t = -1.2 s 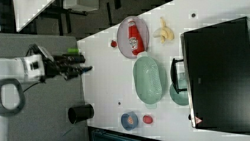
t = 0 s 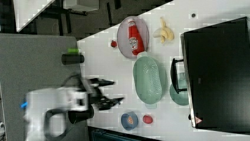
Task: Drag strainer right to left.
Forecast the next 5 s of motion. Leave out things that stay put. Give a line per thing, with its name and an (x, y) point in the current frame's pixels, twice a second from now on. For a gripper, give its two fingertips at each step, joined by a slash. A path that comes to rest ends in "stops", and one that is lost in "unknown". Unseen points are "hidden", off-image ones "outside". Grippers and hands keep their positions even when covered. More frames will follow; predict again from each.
green strainer: (150, 80) (150, 80) (150, 80) (150, 80) (145, 81) (135, 81) (128, 82) (121, 84) (114, 85) (110, 86) (105, 87)
robot gripper: (115, 83)/(124, 98) (136, 75)/(142, 90) (143, 73)/(147, 88) (144, 73)/(148, 88) (141, 74)/(144, 89) (132, 75)/(134, 90) (126, 76)/(127, 90) (119, 76)/(120, 90) (113, 77)/(113, 90) (108, 79)/(109, 92) (104, 81)/(105, 93)

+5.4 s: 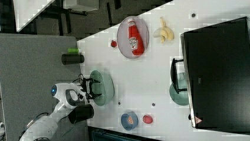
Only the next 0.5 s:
robot gripper: (100, 82)/(102, 94) (95, 74)/(98, 86)

